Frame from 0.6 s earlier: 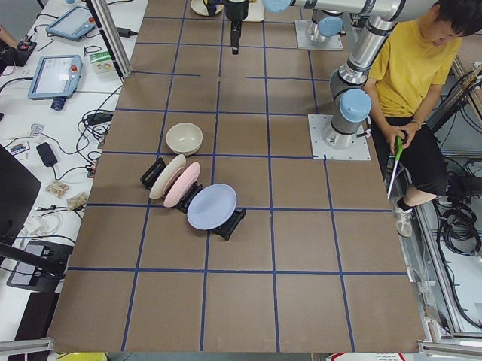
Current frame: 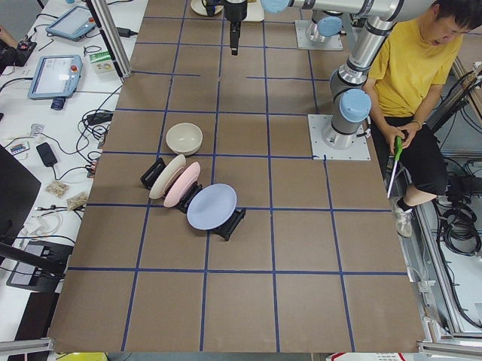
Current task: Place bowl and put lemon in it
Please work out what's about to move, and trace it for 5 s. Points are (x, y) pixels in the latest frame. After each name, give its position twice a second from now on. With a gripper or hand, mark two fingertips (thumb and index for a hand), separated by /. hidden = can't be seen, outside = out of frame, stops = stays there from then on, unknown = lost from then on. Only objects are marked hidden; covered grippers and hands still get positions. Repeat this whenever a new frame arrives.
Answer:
cream bowl: (185, 139) (185, 139) (185, 139) (185, 139) (185, 139) (185, 139) (185, 136) (185, 132) (186, 129) (199, 96) (210, 70)
right gripper: (234, 55)/(234, 52) (217, 85)/(216, 81) (200, 114)/(199, 110) (191, 136)/(188, 130) (188, 148)/(185, 141) (185, 160)/(182, 153) (184, 156)/(181, 150) (183, 151)/(181, 147) (182, 146)/(181, 144) (195, 112)/(194, 110) (205, 86)/(204, 83)
hand on the right: (398, 128)/(403, 147) (398, 128)/(403, 147) (398, 128)/(403, 147) (398, 128)/(403, 147) (398, 128)/(403, 147) (398, 128)/(403, 147) (398, 128)/(403, 147) (398, 128)/(403, 147) (398, 128)/(403, 147) (433, 79)/(421, 90) (458, 42)/(436, 45)

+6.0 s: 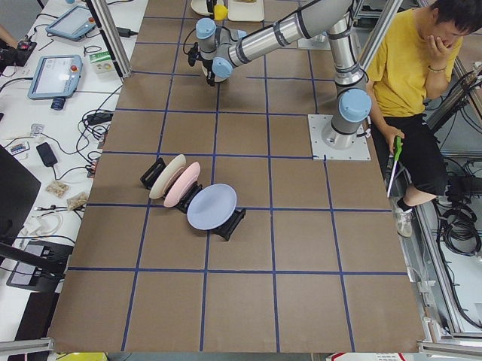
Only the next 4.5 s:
yellow lemon: (219, 12) (218, 35) (218, 57) (219, 65) (219, 68) stops
right gripper: (212, 86)/(211, 83) (211, 78)/(211, 74) (210, 69)/(210, 65) (222, 61)/(222, 57) (229, 57)/(229, 54) stops
left gripper: (213, 16)/(221, 10) (214, 37)/(220, 31) (215, 58)/(219, 53) (213, 69)/(220, 62) (213, 73)/(219, 65) (214, 64)/(219, 56) (214, 46)/(217, 39) (216, 34)/(219, 29) (219, 28)/(222, 22) (222, 21)/(225, 16)

